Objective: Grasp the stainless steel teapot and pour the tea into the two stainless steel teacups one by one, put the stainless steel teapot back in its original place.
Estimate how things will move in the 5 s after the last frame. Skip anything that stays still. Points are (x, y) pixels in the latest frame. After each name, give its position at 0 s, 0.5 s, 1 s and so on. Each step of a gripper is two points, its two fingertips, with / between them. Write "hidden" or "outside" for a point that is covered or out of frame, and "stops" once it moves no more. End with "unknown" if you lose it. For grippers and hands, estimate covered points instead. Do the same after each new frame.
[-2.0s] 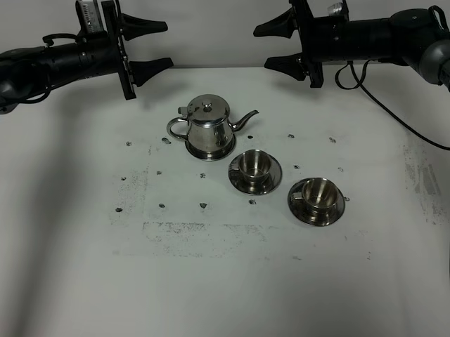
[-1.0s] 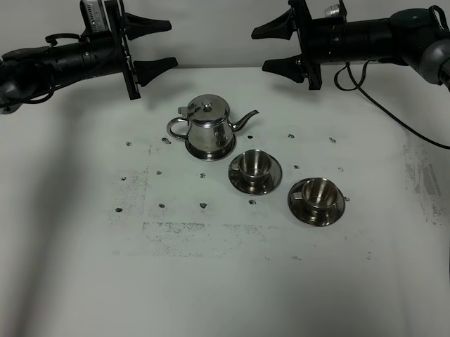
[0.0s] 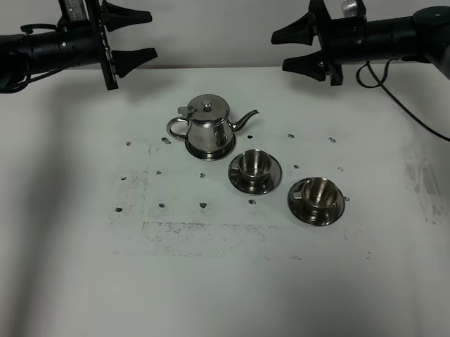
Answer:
left gripper: (152, 17)/(157, 53) (151, 22)/(149, 57) (148, 27)/(145, 60) (147, 27)/(142, 60) (144, 23)/(138, 56) (143, 20)/(136, 53) stops
right gripper: (271, 39)/(283, 65) (328, 28)/(343, 50) (392, 26)/(421, 36) outside outside outside outside outside outside outside outside

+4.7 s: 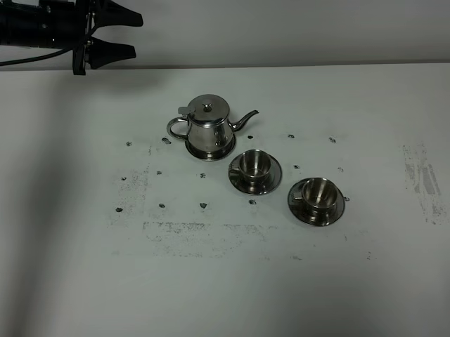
left gripper: (143, 20)/(136, 52) (142, 20)/(135, 52) (142, 20)/(134, 52) (157, 22)/(145, 47) (176, 25)/(158, 41) (177, 38)/(154, 48) (158, 60)/(146, 80) (148, 80)/(145, 107) (164, 93)/(157, 118) (170, 105)/(160, 128) (174, 113)/(162, 135)

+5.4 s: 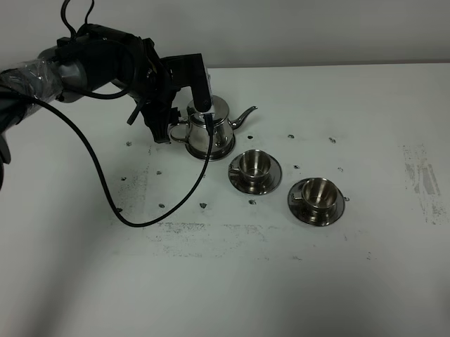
left gripper: (176, 119)/(165, 141) (175, 125)/(163, 145) (176, 128)/(164, 147) (175, 130)/(163, 149) (173, 128)/(163, 148) (173, 122)/(164, 144) (174, 126)/(165, 147) (175, 128)/(166, 150) (175, 131)/(167, 153) (177, 127)/(164, 147) (171, 143)/(151, 158)

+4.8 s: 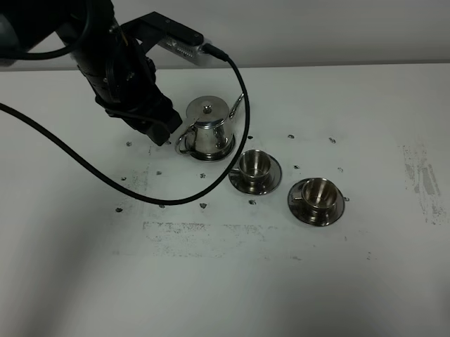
left gripper: (178, 124)/(162, 143) (163, 163)/(140, 176) (171, 178)/(153, 184) (173, 165)/(172, 167) (175, 151)/(191, 150) (177, 146)/(196, 147) (181, 144)/(198, 148) (184, 142)/(199, 147) (185, 142)/(199, 148) (186, 138)/(198, 143) (186, 138)/(198, 143)

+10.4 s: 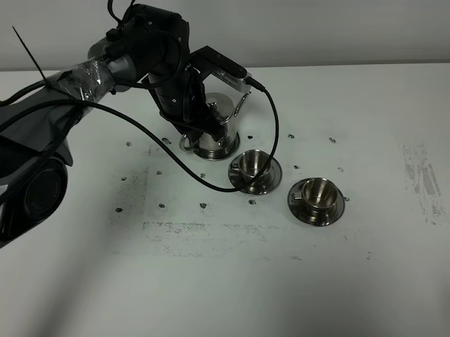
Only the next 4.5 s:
stainless steel teapot: (214, 124) (213, 111) (218, 88) (232, 80) (250, 91) (265, 103) (277, 106) (279, 110) (290, 114) (287, 116)
left gripper: (193, 135)/(198, 138) (189, 122)/(194, 125) (190, 96)/(194, 101) (199, 83)/(202, 88) (219, 91)/(219, 96) (235, 99)/(234, 104) (247, 99)/(245, 105) (250, 98)/(247, 104) (262, 98)/(258, 104) (261, 99)/(257, 104)

